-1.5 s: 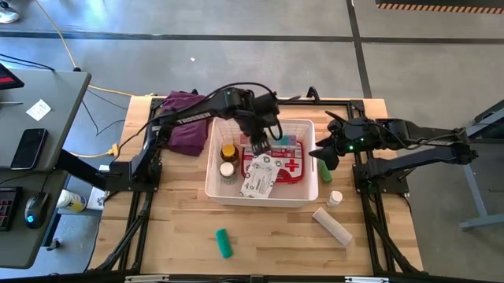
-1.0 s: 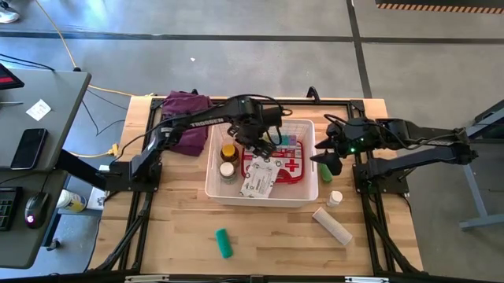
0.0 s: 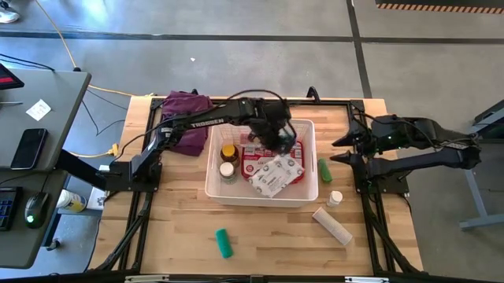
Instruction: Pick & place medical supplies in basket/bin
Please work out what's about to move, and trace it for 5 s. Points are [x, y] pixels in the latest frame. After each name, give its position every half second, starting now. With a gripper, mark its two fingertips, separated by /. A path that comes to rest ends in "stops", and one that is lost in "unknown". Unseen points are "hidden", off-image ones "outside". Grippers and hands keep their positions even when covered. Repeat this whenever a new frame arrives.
white patterned packet: [276, 175] [277, 177] [278, 178] [278, 178] [280, 178] [281, 184] [281, 188] stops
robot's left gripper: [279, 154]/[279, 154] [280, 167]/[281, 168] [265, 167]/[273, 174] [260, 171]/[264, 176] [268, 171]/[270, 173] [273, 168]/[273, 169] [275, 165]/[275, 165] [276, 157]/[278, 160] [274, 128]/[274, 128] [278, 124]/[279, 126] [280, 113]/[280, 115]
robot's right gripper: [329, 158]/[331, 146] [337, 155]/[338, 143] [342, 158]/[343, 145] [340, 147]/[344, 135] [341, 146]/[345, 134] [341, 147]/[345, 135] [341, 146]/[346, 133] [343, 150]/[348, 140] [343, 172]/[346, 160] [340, 189]/[339, 170] [340, 203]/[338, 185]

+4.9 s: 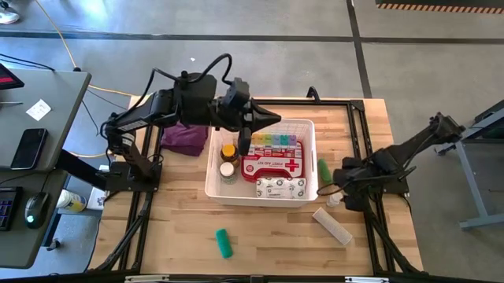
small white bottle: [335, 199] [335, 199] [335, 199] [335, 199] [345, 192] [290, 181] [261, 176] [250, 175] [239, 175] [238, 178] [228, 184]
robot's left gripper: [280, 116]/[280, 117] [279, 108]/[279, 109] [278, 104]/[279, 106] [277, 113]/[277, 114] [261, 105]/[262, 108] [255, 100]/[257, 103] [245, 96]/[246, 99] [233, 96]/[233, 98] [240, 96]/[241, 97] [249, 99]/[250, 101] [250, 102]/[251, 104]
robot's right gripper: [341, 201]/[340, 183] [336, 205]/[333, 188] [336, 205]/[333, 191] [337, 200]/[336, 192] [349, 195]/[346, 186] [302, 175]/[301, 164] [246, 172]/[246, 163] [241, 172]/[242, 164] [243, 177]/[243, 169] [242, 181]/[241, 172] [242, 181]/[242, 172]

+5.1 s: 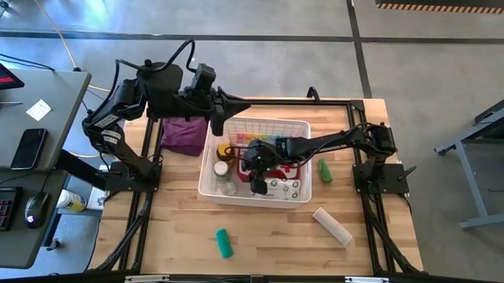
green bandage roll: [324, 171] [324, 171] [324, 171] [324, 171] [324, 171] [324, 171] [324, 171] [324, 173] [315, 168] [295, 151] [274, 157]
robot's left gripper: [250, 102]/[251, 104] [242, 110]/[243, 112] [216, 139]/[217, 142] [237, 160]/[238, 163] [245, 195]/[245, 202] [236, 160]/[237, 175] [220, 138]/[222, 150] [216, 136]/[218, 147] [215, 131]/[219, 140] [221, 126]/[224, 135] [222, 123]/[225, 132]
robot's right gripper: [242, 181]/[242, 172] [247, 163]/[248, 154] [291, 153]/[292, 145] [335, 164]/[337, 156] [341, 162]/[347, 155] [323, 169]/[334, 165] [321, 173]/[331, 169] [322, 175]/[327, 172] [324, 171]/[326, 170] [312, 137]/[313, 136] [274, 164]/[275, 162]

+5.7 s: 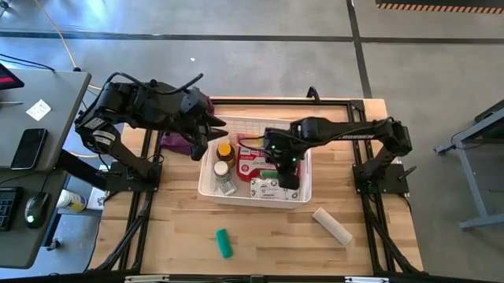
green bandage roll: [272, 175] [273, 185] [275, 193] stops
white gauze roll: [332, 226] [332, 226] [332, 226] [332, 226] [332, 226] [333, 226] [335, 233] [326, 219] [297, 176] [278, 157] [274, 160]
robot's left gripper: [225, 124]/[228, 133] [224, 129]/[226, 139] [221, 133]/[223, 142] [230, 143]/[231, 151] [238, 152]/[238, 161] [246, 162]/[246, 169] [246, 160]/[246, 167] [246, 162]/[246, 169] [241, 153]/[240, 162] [231, 136]/[230, 146] [213, 157]/[212, 168]
robot's right gripper: [278, 178]/[278, 176] [281, 188]/[281, 180] [295, 181]/[299, 170] [332, 211]/[338, 200] [331, 228]/[337, 217] [328, 232]/[333, 221] [332, 238]/[334, 232] [329, 246]/[329, 239] [296, 173]/[298, 166] [275, 161]/[275, 154] [273, 164]/[272, 157]

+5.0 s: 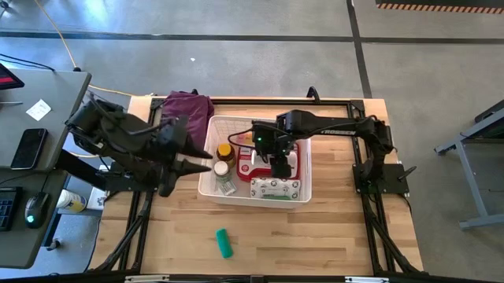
white gauze roll: [274, 160] [273, 167] stops
robot's left gripper: [213, 157]/[212, 168] [204, 181]/[203, 191] [207, 211]/[204, 222] [220, 238]/[211, 253] [229, 250]/[217, 260] [228, 245]/[219, 253] [226, 240]/[217, 247] [228, 236]/[222, 242] [233, 232]/[229, 236] [259, 190]/[257, 197] [276, 142]/[276, 148]
robot's right gripper: [273, 164]/[272, 157] [273, 168]/[273, 157] [282, 172]/[284, 158] [311, 173]/[315, 159] [316, 207]/[319, 191] [320, 225]/[323, 208] [320, 223]/[323, 206] [317, 219]/[321, 203] [316, 218]/[320, 202] [311, 210]/[316, 193] [300, 176]/[308, 162]

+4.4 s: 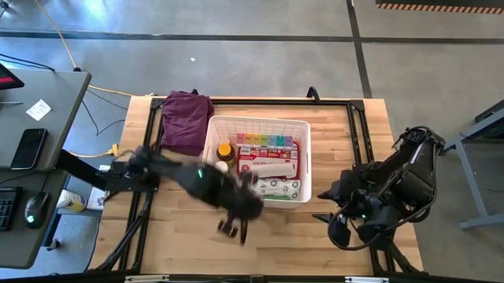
white gauze roll: [272, 171] [272, 171] [272, 172] [272, 180] [275, 181] [278, 182] [278, 182] [278, 182] [278, 182] [277, 182] [279, 187]
teal bandage roll: hidden hidden [265, 158] [273, 165] [275, 161] [276, 159] [277, 159] hidden hidden hidden [277, 159]
robot's left gripper: [252, 207]/[249, 213] [275, 144]/[275, 150] [272, 158]/[271, 163] [275, 169]/[274, 174] [281, 156]/[280, 162] [274, 149]/[277, 161] [260, 143]/[262, 156] [236, 116]/[240, 125] [213, 103]/[219, 111] [207, 101]/[213, 109] [207, 101]/[213, 108]
robot's right gripper: [314, 215]/[318, 198] [301, 181]/[309, 166] [301, 167]/[310, 153] [301, 160]/[311, 147] [301, 161]/[310, 148] [300, 163]/[309, 149] [298, 174]/[304, 159] [284, 180]/[281, 167] [277, 185]/[268, 172] [272, 185]/[264, 174] [267, 178]/[265, 167]

